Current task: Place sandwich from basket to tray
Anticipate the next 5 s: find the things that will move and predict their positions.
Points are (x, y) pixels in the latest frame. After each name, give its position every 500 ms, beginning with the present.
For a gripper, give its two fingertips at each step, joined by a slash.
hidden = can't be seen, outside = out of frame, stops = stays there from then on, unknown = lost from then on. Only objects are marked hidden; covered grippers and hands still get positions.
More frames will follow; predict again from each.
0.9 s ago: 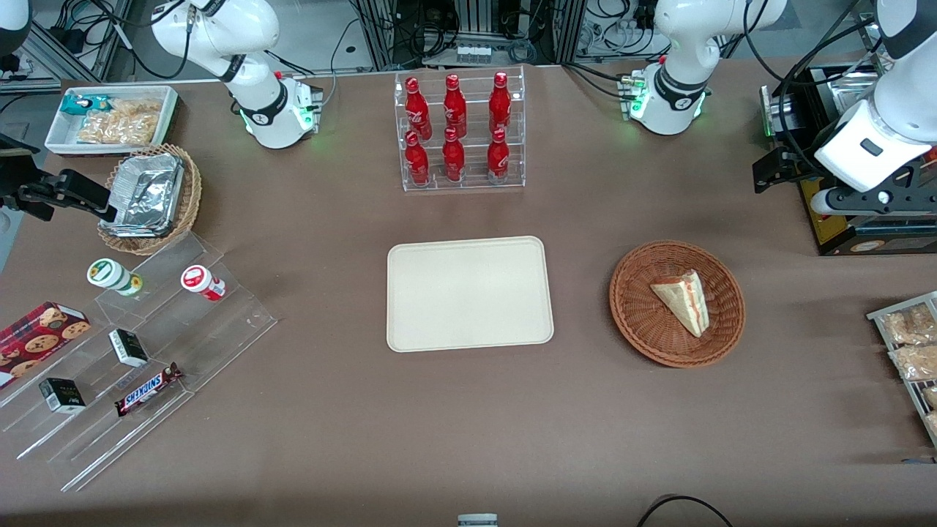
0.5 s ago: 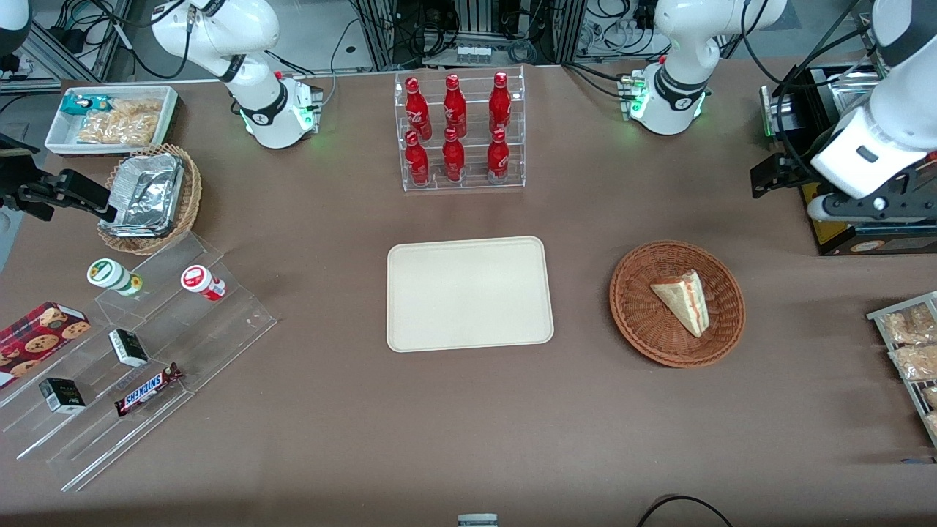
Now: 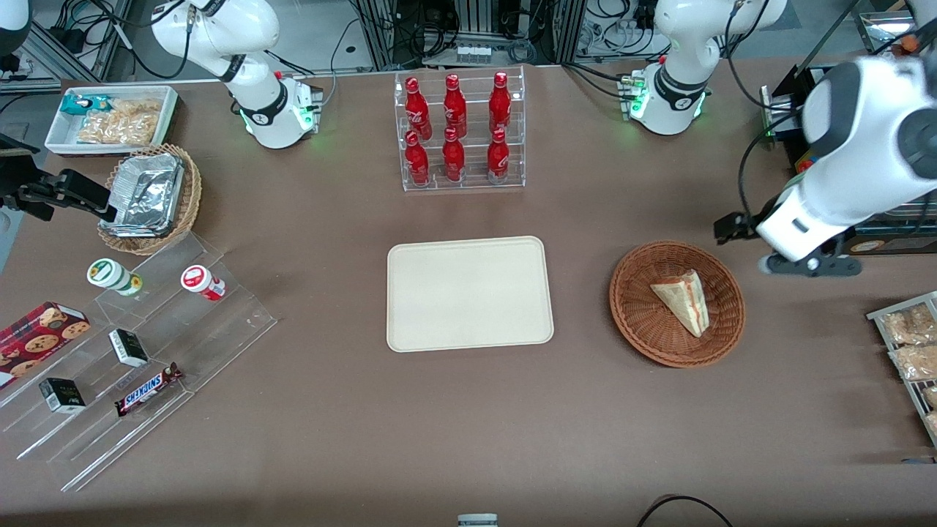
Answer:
wrapped triangular sandwich: (682, 302) (682, 302) (682, 302) (682, 302) (682, 302) (661, 297) (579, 296) (503, 294) (472, 294) stops
gripper: (720, 241)/(771, 242) (692, 272)/(736, 271) (684, 286)/(717, 266) (674, 297)/(702, 274) (672, 295)/(691, 281) (669, 281)/(676, 278) (581, 274)/(587, 273) (495, 268)/(501, 268) (466, 274)/(472, 274) (454, 277)/(480, 274) (481, 275)/(524, 270)

